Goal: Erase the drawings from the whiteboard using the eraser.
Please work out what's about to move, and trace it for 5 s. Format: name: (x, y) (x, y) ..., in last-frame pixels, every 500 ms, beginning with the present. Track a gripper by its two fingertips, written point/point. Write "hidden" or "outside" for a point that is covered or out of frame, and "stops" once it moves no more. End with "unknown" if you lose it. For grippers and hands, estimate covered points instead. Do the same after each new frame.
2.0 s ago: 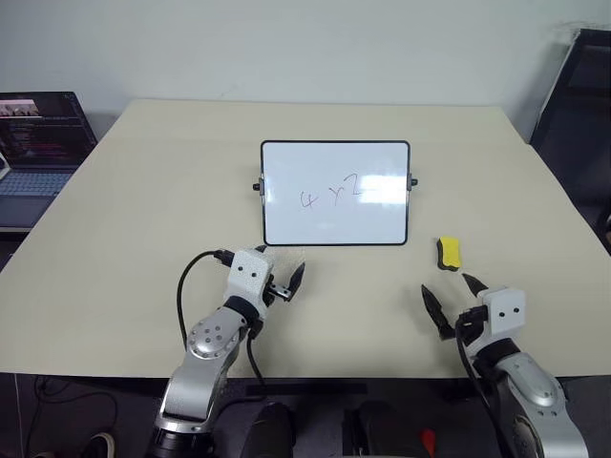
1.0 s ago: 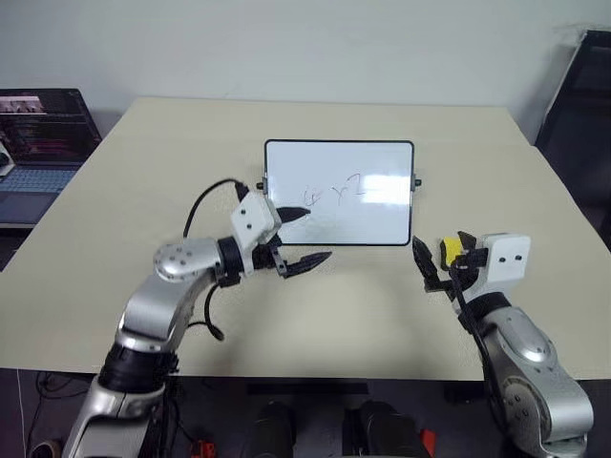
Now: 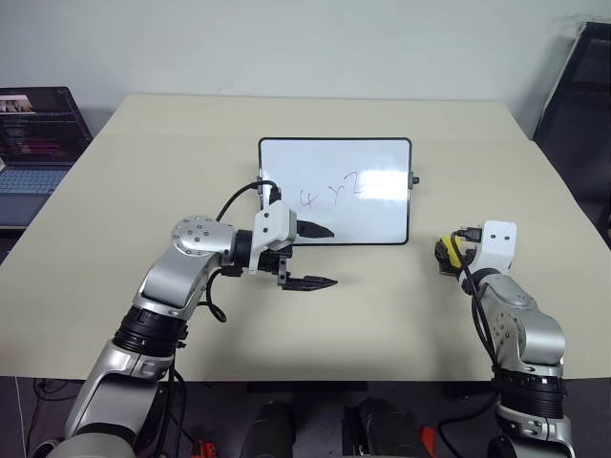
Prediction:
yellow and black eraser: (449, 254) (450, 253) (445, 245) (397, 195) (362, 173) (349, 178) (361, 182) (366, 203) (369, 193) (368, 181) (348, 178)
left gripper: (335, 236)/(338, 282) (331, 237)/(336, 282) (321, 233)/(331, 276) (288, 214)/(318, 246) (285, 197)/(319, 225) (286, 196)/(319, 224) (287, 200)/(321, 227) (287, 201)/(321, 227) (286, 204)/(320, 231) (285, 204)/(318, 231) (274, 201)/(306, 227)
right gripper: (436, 242)/(472, 243) (438, 243)/(466, 243) (432, 236)/(455, 234) (380, 191)/(402, 185) (349, 174)/(369, 165) (339, 181)/(358, 171) (351, 185)/(370, 174) (356, 207)/(374, 196) (358, 197)/(377, 185) (358, 185)/(377, 174) (338, 182)/(357, 170)

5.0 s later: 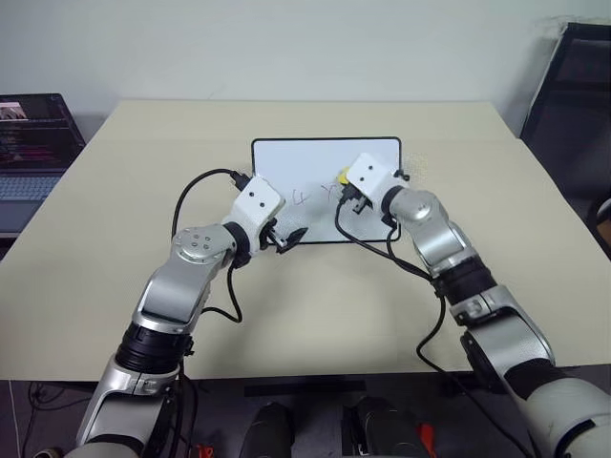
yellow and black eraser: (350, 180) (353, 174) (364, 176) (374, 177) (386, 202) (384, 221) (366, 205) (339, 192) (343, 193) (348, 186) (343, 189)
left gripper: (275, 201)/(307, 228) (268, 202)/(303, 227) (265, 204)/(301, 227) (262, 206)/(300, 228) (252, 213)/(294, 233) (256, 206)/(296, 227) (261, 203)/(298, 227) (273, 200)/(311, 226) (278, 199)/(315, 226) (279, 202)/(314, 228) (277, 207)/(313, 233)
right gripper: (340, 184)/(359, 173) (341, 177)/(361, 166) (350, 177)/(371, 168) (359, 177)/(381, 169) (368, 199)/(391, 193) (364, 216)/(388, 210) (347, 201)/(369, 194) (326, 193)/(346, 183) (330, 196)/(349, 185) (336, 190)/(355, 178) (331, 193)/(350, 181)

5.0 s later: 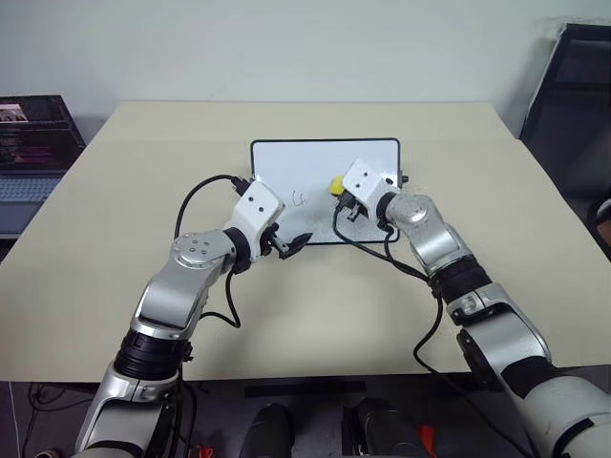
yellow and black eraser: (343, 189) (342, 176) (337, 195) (378, 212) (401, 245) (389, 233) (333, 192) (313, 192) (309, 203) (316, 202) (318, 196)
left gripper: (277, 207)/(313, 233) (277, 207)/(312, 233) (275, 212)/(309, 238) (238, 217)/(281, 233) (221, 218)/(269, 226) (225, 219)/(271, 229) (236, 210)/(278, 226) (242, 209)/(282, 228) (247, 208)/(286, 230) (252, 209)/(291, 231) (256, 208)/(294, 231)
right gripper: (331, 193)/(350, 181) (330, 179)/(349, 168) (326, 198)/(345, 187) (359, 208)/(382, 201) (381, 238)/(405, 233) (368, 226)/(391, 220) (317, 195)/(337, 180) (302, 197)/(318, 182) (300, 209)/(315, 193) (308, 209)/(322, 192) (310, 203)/(324, 186)

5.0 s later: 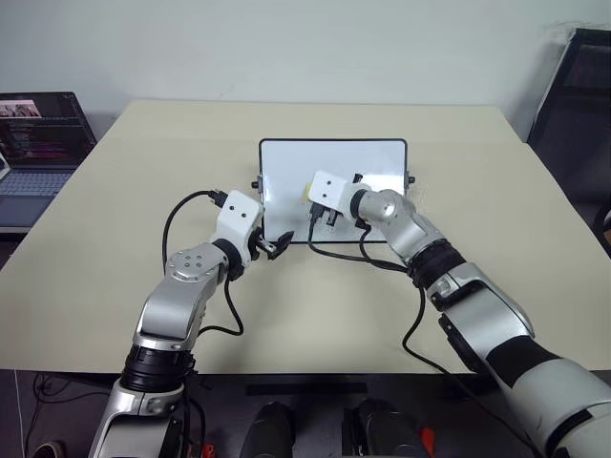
yellow and black eraser: (318, 196) (320, 215) (320, 185) (312, 196) (313, 193) (321, 196) (371, 225) (422, 255) (448, 254) (447, 259) (449, 261)
left gripper: (256, 208)/(294, 231) (257, 209)/(295, 232) (257, 211)/(294, 234) (256, 212)/(294, 234) (255, 213)/(293, 235) (255, 214)/(293, 236) (305, 217)/(332, 249) (354, 220)/(370, 261) (377, 242)/(383, 287) (364, 241)/(375, 283) (290, 225)/(321, 252)
right gripper: (310, 203)/(324, 186) (311, 223)/(324, 204) (311, 194)/(326, 176) (304, 204)/(318, 186) (304, 201)/(319, 183) (312, 203)/(327, 186) (359, 227)/(378, 217) (406, 251)/(429, 247) (434, 247)/(460, 246) (426, 251)/(465, 249) (417, 261)/(461, 253)

